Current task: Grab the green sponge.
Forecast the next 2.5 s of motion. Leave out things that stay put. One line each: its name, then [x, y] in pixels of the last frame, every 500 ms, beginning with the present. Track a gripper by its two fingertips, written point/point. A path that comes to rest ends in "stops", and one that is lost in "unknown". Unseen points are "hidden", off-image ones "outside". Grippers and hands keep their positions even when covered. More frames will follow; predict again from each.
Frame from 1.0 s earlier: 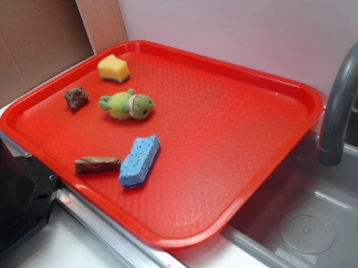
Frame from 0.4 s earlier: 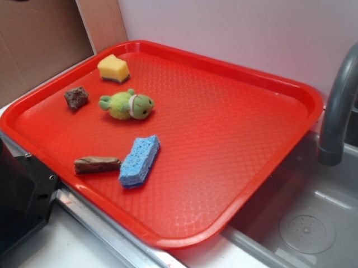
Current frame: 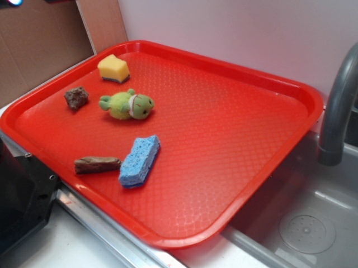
yellow sponge with green scouring pad: [114, 69] [114, 69] [114, 69] [112, 68] [109, 64] [96, 21]
robot's right gripper: [18, 5]/[62, 0] [73, 45]/[113, 30] [84, 65]/[117, 49] [98, 78]/[121, 67] [101, 66]/[122, 62] [112, 30]/[133, 28]

